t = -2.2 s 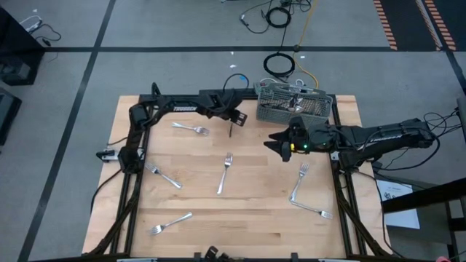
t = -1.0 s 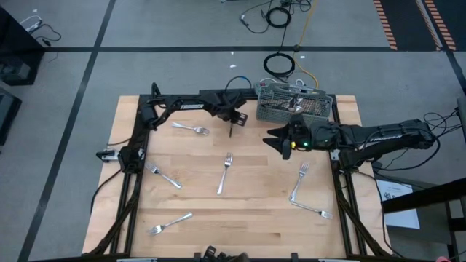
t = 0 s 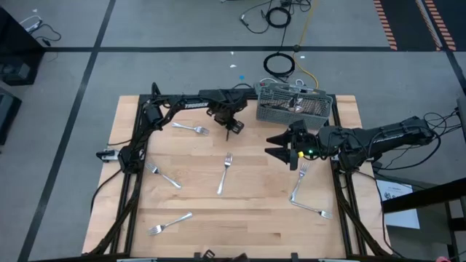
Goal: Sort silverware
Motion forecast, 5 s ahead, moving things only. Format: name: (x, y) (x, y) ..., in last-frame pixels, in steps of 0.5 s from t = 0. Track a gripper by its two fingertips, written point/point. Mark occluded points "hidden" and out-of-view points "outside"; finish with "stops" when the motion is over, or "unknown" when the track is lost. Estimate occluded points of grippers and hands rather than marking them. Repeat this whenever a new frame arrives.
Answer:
silver fork: (229, 125) (222, 127) (222, 127) (222, 126) (222, 125) (234, 115) (268, 88) (294, 87) (299, 88) stops
robot's left gripper: (224, 124)/(228, 127) (222, 120)/(226, 124) (222, 119)/(226, 122) (222, 122)/(225, 125) (222, 124)/(222, 124) (235, 112)/(235, 112) (271, 87)/(271, 87) (300, 81)/(300, 82) (300, 83)/(300, 83) (302, 87)/(302, 87) (302, 86)/(302, 86)
robot's right gripper: (265, 150)/(266, 141) (265, 150)/(266, 141) (265, 150)/(266, 141) (265, 150)/(266, 141) (264, 149)/(266, 139) (267, 146)/(269, 137) (286, 132)/(287, 123) (292, 126)/(292, 118) stops

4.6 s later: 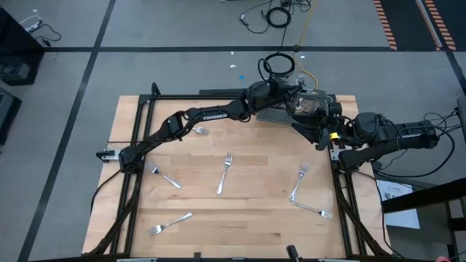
robot's left gripper: (302, 86)/(302, 87) (302, 85)/(302, 86) (301, 84)/(303, 87) (301, 88)/(303, 90) (301, 90)/(301, 91) (303, 110)/(303, 111) (263, 117)/(263, 117) (253, 125)/(253, 126) (246, 126)/(246, 126) (256, 124)/(256, 124) (258, 128)/(258, 128)
robot's right gripper: (292, 124)/(292, 117) (292, 125)/(292, 118) (292, 125)/(292, 118) (291, 125)/(291, 118) (289, 127)/(289, 120) (291, 142)/(291, 136) (303, 157)/(309, 150) (305, 167)/(312, 158) (301, 174)/(314, 173) (293, 184)/(305, 184) (295, 183)/(295, 183)

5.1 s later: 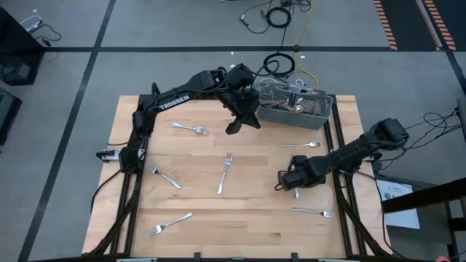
silver fork: (295, 177) (285, 156) (315, 121) (336, 103) (323, 105) (313, 99) (312, 102) (312, 104) hidden hidden hidden
robot's left gripper: (259, 127)/(259, 128) (265, 132)/(265, 132) (281, 135)/(281, 135) (285, 112)/(285, 112) (264, 117)/(264, 117) (261, 122)/(261, 122) (260, 125)/(260, 125) stops
robot's right gripper: (295, 180)/(295, 180) (285, 162)/(285, 162) (314, 115)/(314, 115) (336, 98)/(336, 98) (322, 99)/(322, 99) (312, 95)/(312, 95) (308, 97)/(313, 97) (310, 96)/(316, 95) (289, 136)/(291, 132) (292, 150)/(296, 147) (295, 150)/(298, 145)

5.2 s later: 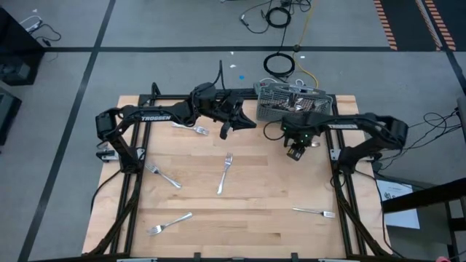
silver fork: (303, 145) (304, 144) (304, 143) (304, 143) (302, 146) (299, 150) (299, 151) (299, 151) (297, 151) (295, 151) (286, 140)
robot's left gripper: (256, 126)/(256, 126) (256, 127)/(256, 127) (256, 127)/(256, 127) (256, 126)/(256, 126) (256, 126)/(256, 126) (257, 126)/(256, 126) (257, 134)/(257, 134) stops
robot's right gripper: (298, 150)/(301, 146) (301, 149)/(304, 145) (292, 152)/(296, 148) (288, 141)/(292, 137) (285, 149)/(289, 146) (265, 160)/(269, 158) (310, 141)/(316, 144) (306, 146)/(311, 150) (305, 146)/(309, 149) (296, 150)/(297, 150) (285, 133)/(285, 133)

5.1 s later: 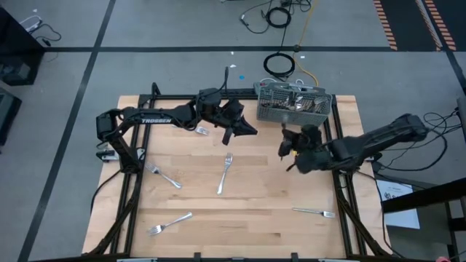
silver fork: (283, 138) (277, 141) (272, 140) (265, 138) (264, 137) (267, 130) (275, 119) (289, 107) (304, 98) (302, 90) (303, 94)
robot's left gripper: (257, 133)/(257, 133) (262, 131)/(261, 134) (265, 127)/(264, 133) (265, 124)/(263, 131) (265, 132)/(265, 133) (267, 129)/(267, 129) (272, 110)/(272, 111) (290, 109)/(290, 109) (307, 94)/(307, 95) (305, 82)/(305, 82) (304, 89)/(305, 89)
robot's right gripper: (283, 129)/(283, 129) (274, 136)/(274, 136) (269, 135)/(269, 135) (262, 133)/(262, 133) (261, 133)/(261, 133) (264, 132)/(267, 126) (289, 124)/(292, 118) (293, 123)/(296, 117) (293, 125)/(296, 119) (301, 118)/(304, 113) (300, 118)/(303, 113)

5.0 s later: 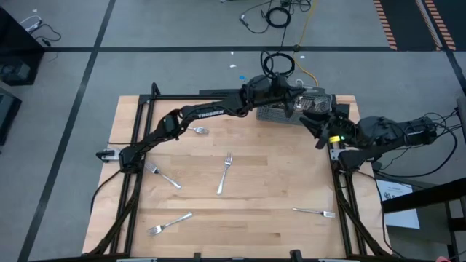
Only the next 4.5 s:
silver fork: (303, 94) (302, 94) (301, 96) (300, 96) (299, 95) (300, 99) (300, 110) (298, 114) (303, 112) (312, 106)
robot's left gripper: (304, 89)/(305, 89) (303, 91)/(303, 91) (303, 91)/(303, 92) (304, 82)/(304, 82) (302, 92)/(302, 92) (302, 91)/(302, 91) (304, 105)/(304, 106) (303, 108)/(303, 109) (298, 104)/(298, 111) (273, 92)/(272, 100)
robot's right gripper: (300, 118)/(303, 113) (299, 119)/(302, 114) (297, 120)/(300, 115) (297, 116)/(302, 112) (301, 115)/(308, 109) (300, 108)/(307, 102) (294, 113)/(301, 106) (295, 113)/(296, 112) (301, 109)/(301, 109) (317, 95)/(317, 95)

